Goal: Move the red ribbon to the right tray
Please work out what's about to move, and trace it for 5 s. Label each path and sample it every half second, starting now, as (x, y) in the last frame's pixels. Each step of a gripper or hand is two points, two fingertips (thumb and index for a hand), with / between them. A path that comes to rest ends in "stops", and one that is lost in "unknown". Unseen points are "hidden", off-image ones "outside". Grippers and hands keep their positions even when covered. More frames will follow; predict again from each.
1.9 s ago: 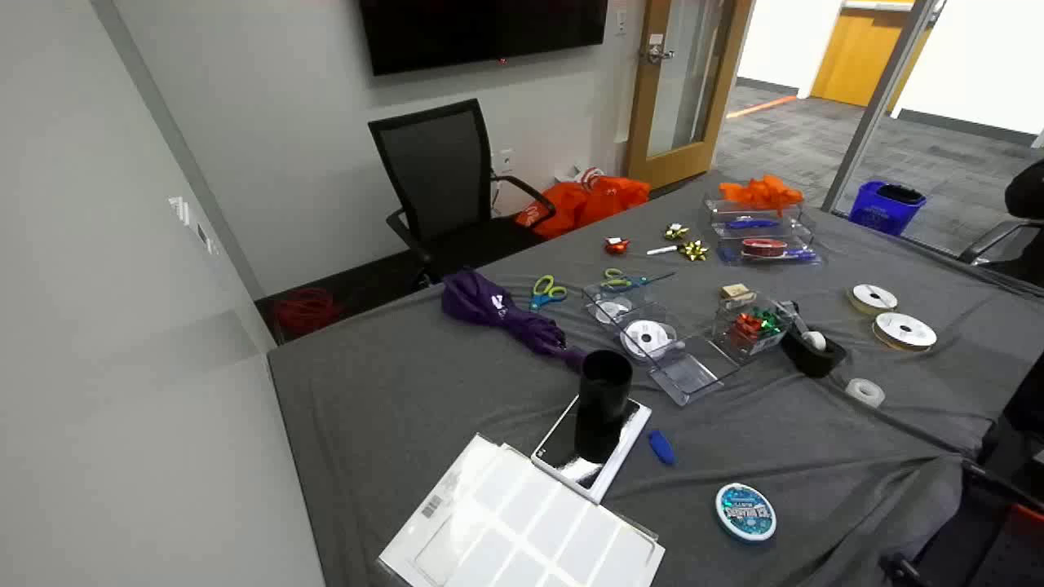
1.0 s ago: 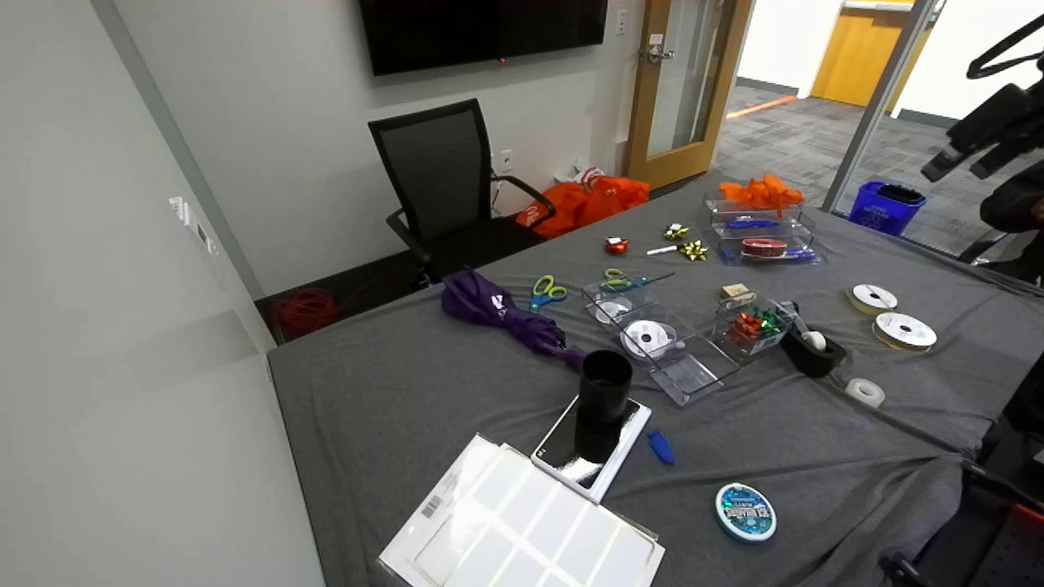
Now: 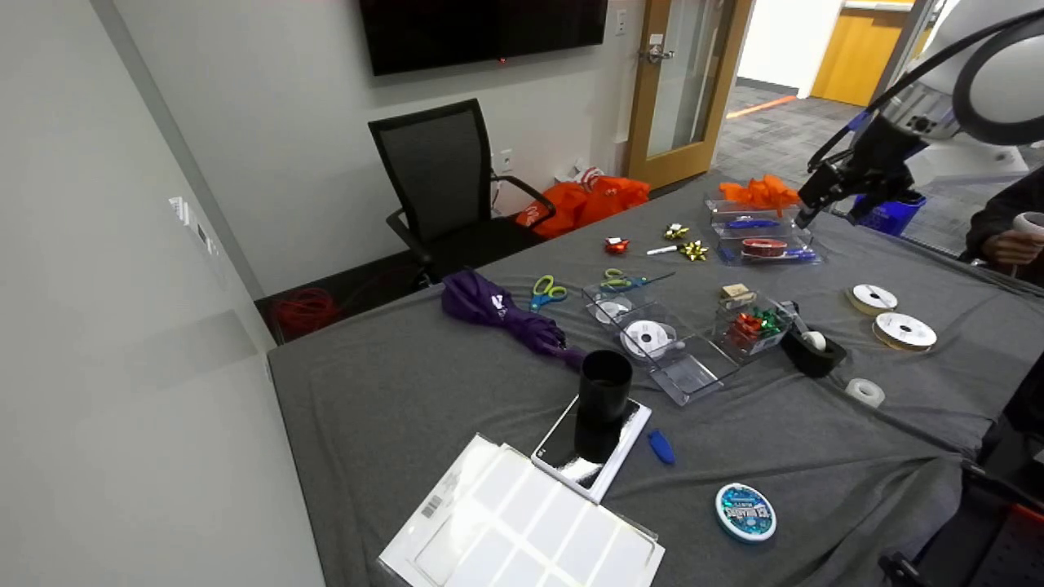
human hand: (1018, 230)/(1039, 243) outside outside outside outside (1033, 125)/(1042, 138) (1029, 134)/(1042, 147) (1028, 139)/(1042, 152) (1025, 147)/(1041, 160) stops
gripper: (849, 218)/(803, 222) (838, 214)/(793, 222) (825, 231)/(784, 240) (792, 266)/(759, 275) (790, 280)/(759, 291) (791, 279)/(760, 290) (782, 302)/(761, 310) (770, 313)/(763, 315) (775, 306)/(753, 313) (768, 312)/(746, 319) (759, 318)/(747, 322)

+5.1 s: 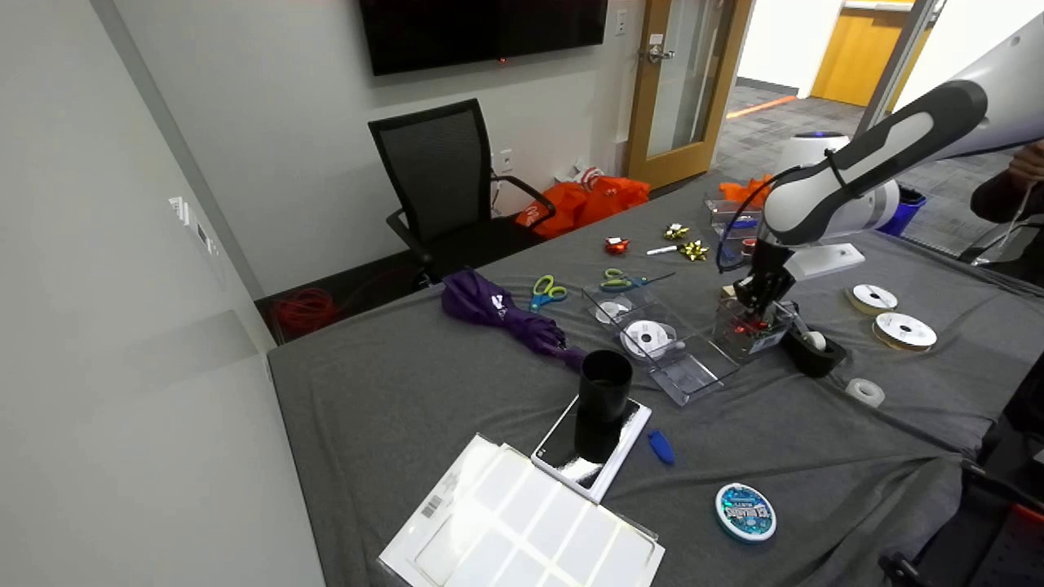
red ribbon bow: (746, 326) (744, 320) (746, 293) (749, 264) (754, 212) (754, 196) (767, 195) (793, 194) (818, 193) (819, 203) (805, 216)
human hand: (1033, 147)/(1042, 158) outside outside (1026, 88)/(1038, 106) (1011, 110)/(1024, 129) outside outside outside outside outside outside
gripper: (756, 318)/(749, 320) (750, 316)/(750, 316) (756, 304)/(755, 304) (755, 267)/(755, 267) (762, 210)/(762, 210) (764, 199)/(764, 198) (768, 194)/(767, 194) (801, 172)/(801, 172) (830, 181)/(830, 181) (836, 198)/(835, 198) (810, 215)/(810, 215)

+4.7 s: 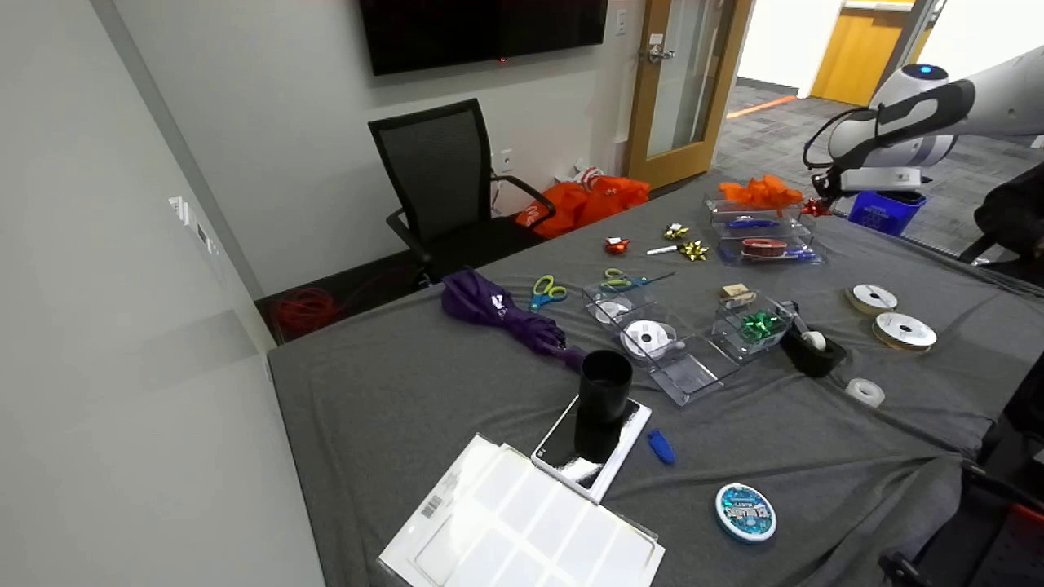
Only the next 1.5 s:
red ribbon bow: (814, 209) (800, 219) (801, 232) (802, 245)
gripper: (825, 206)/(825, 206) (808, 216)/(808, 216) (815, 215)/(800, 217) (808, 204)/(776, 207)

